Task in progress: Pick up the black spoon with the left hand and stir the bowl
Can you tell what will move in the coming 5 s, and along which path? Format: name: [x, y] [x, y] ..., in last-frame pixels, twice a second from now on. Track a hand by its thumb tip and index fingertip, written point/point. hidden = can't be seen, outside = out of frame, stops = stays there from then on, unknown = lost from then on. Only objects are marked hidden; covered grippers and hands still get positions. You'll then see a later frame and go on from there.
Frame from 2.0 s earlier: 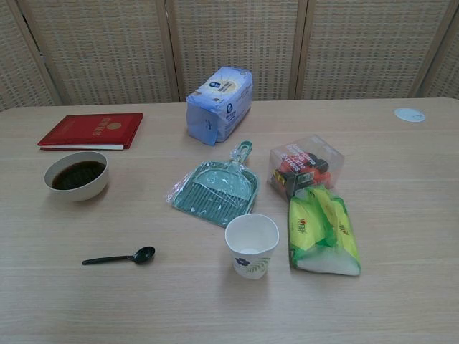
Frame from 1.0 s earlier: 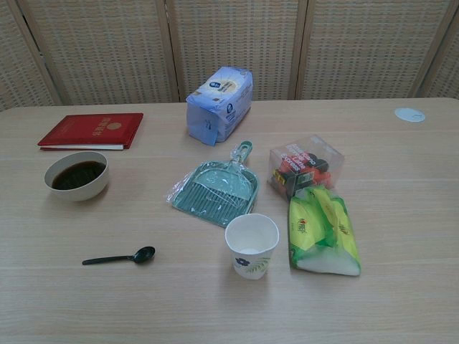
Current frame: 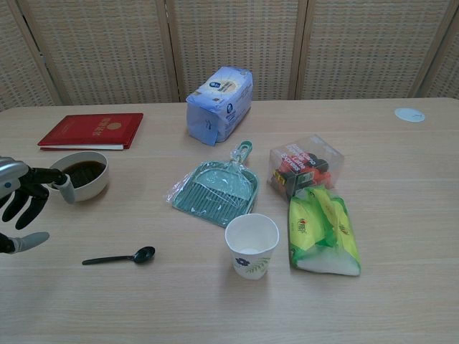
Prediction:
black plastic spoon: [120, 257] [120, 257] [120, 257] [120, 257] [120, 257] [121, 257] [118, 258] [110, 259] [91, 243] [71, 193] [47, 154]
left robot hand: [47, 235]/[71, 201] [71, 257]/[90, 231] [86, 262]/[100, 245] [90, 267]/[102, 252] [93, 266]/[103, 253] [95, 264]/[102, 253] [94, 264]/[97, 256] [86, 265]/[87, 258] [67, 244]/[67, 238] [47, 184]/[45, 179] [24, 138]/[22, 133]

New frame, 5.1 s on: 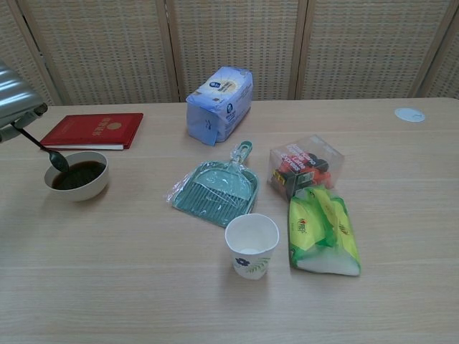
black plastic spoon: [42, 147] [44, 158] [61, 167] [78, 160] [59, 164] [71, 166] [75, 161] [65, 165] stops
left robot hand: [19, 130]/[17, 125] [26, 142]/[25, 136] [46, 153]/[45, 147] [65, 146]/[64, 140] [44, 151]/[44, 145] [56, 153]/[56, 146] [61, 148]/[60, 141] [50, 152]/[49, 145] [53, 152]/[53, 145] [55, 151]/[54, 145] [51, 152]/[50, 145]

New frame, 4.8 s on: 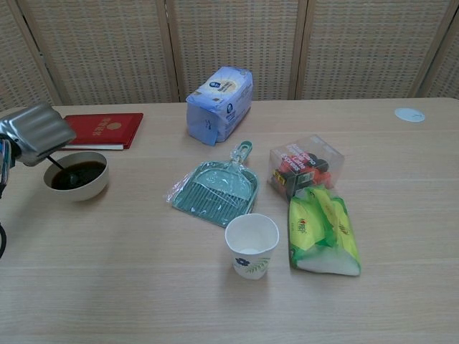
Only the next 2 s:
black plastic spoon: [61, 167] [76, 162] [73, 160] [72, 158] [70, 163]
left robot hand: [44, 153]/[43, 147] [61, 149]/[61, 143] [57, 148]/[55, 141] [54, 148]/[54, 142] [52, 151]/[57, 142]

